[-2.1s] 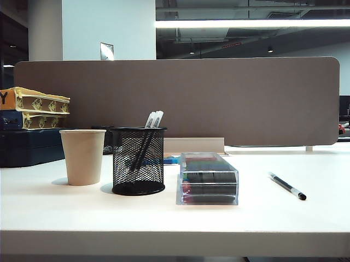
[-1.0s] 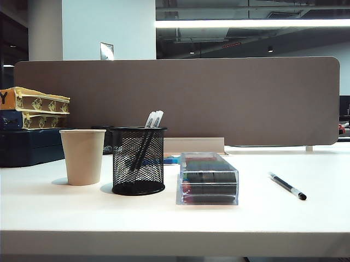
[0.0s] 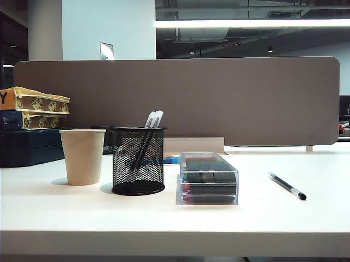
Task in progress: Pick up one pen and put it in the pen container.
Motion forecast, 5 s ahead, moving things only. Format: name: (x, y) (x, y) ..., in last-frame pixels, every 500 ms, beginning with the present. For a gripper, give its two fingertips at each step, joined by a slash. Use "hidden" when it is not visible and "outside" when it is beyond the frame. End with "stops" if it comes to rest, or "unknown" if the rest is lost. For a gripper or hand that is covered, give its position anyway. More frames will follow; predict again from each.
robot's left gripper: outside (4, 15)/(12, 13) (18, 29)/(26, 28) (27, 45)/(35, 44) (31, 67)/(39, 67) (32, 81)/(40, 82) (32, 82)/(40, 83) (32, 82)/(40, 83) (30, 84)/(38, 85) stops
robot's right gripper: outside (338, 1)/outside (315, 16)/(329, 24) (284, 71)/(299, 77) (274, 117)/(288, 122) (267, 133)/(286, 137) (278, 162)/(299, 163) (279, 168)/(302, 170) (274, 183)/(297, 185) stops

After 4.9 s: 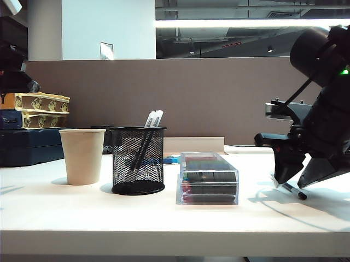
robot's right gripper: (276, 185)/(299, 186) (273, 185)/(295, 186) (279, 185)/(290, 186) (281, 185)/(287, 185) (280, 185)/(286, 185) (280, 184)/(285, 184) (278, 181)/(283, 182) (277, 172)/(280, 173) (274, 166)/(279, 166) (269, 170)/(282, 171) (270, 173)/(283, 175)

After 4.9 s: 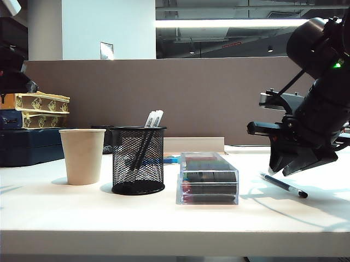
black pen with white cap: (284, 186) (283, 185) (282, 185) (282, 185) (282, 185) (281, 185) (273, 170) (265, 146) (253, 114) (221, 67) (185, 32)
robot's left gripper: (27, 86)/(36, 87) (27, 86)/(36, 87) (27, 90)/(35, 91) (27, 90)/(35, 92) (27, 91)/(35, 92) (27, 91)/(35, 92) (27, 91)/(35, 92) (28, 83)/(36, 83) (52, 33)/(59, 31) (70, 22)/(76, 16) (83, 13)/outside
robot's right gripper: (270, 172)/(283, 174) (270, 182)/(283, 184) (268, 182)/(281, 184) (267, 182)/(280, 183) (273, 183)/(277, 183) (274, 182)/(276, 183) (268, 172)/(270, 172) (261, 147)/(263, 147) (249, 114)/(251, 115) (215, 63)/(216, 64) (182, 32)/(183, 34)

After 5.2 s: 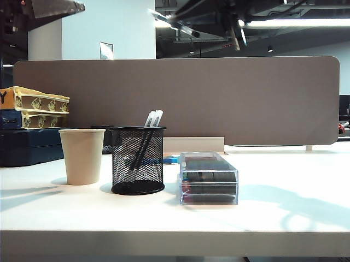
black pen with white cap: (174, 23) hidden hidden hidden (107, 0) (108, 5) (113, 30) (120, 55) (128, 74) (131, 93) (131, 109)
robot's left gripper: (82, 5)/outside outside outside outside outside outside (123, 5)/(125, 2) (133, 38)/(135, 35) (141, 60)/(143, 58) (146, 79)/(148, 77) (147, 92)/(149, 90)
robot's right gripper: (169, 20)/(170, 22) outside outside outside outside outside (179, 4)/(184, 17) (192, 26)/(197, 36) (198, 31)/(204, 40) (199, 31)/(205, 41) (200, 34)/(205, 43)

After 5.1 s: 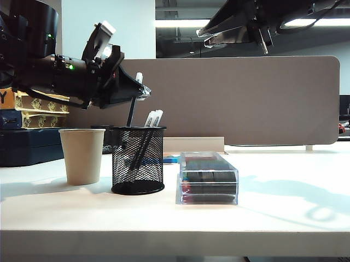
black pen with white cap: (131, 111) (129, 120) (129, 122) (125, 129) (130, 140) (136, 145) stops
robot's left gripper: (147, 94)/(149, 92) (147, 105)/(149, 104) (147, 106)/(149, 105) (145, 108)/(153, 102) (145, 102)/(154, 96) (147, 76)/(155, 69) (128, 55)/(137, 48) (103, 28)/(112, 21) (89, 9)/(99, 1) (66, 8)/(78, 3) outside
robot's right gripper: (200, 34)/(205, 43) (200, 34)/(205, 43) (200, 34)/(205, 43) (201, 36)/(206, 45) (202, 38)/(208, 47) (214, 37)/(220, 45) (228, 27)/(234, 35) (255, 0)/(261, 7) outside outside outside

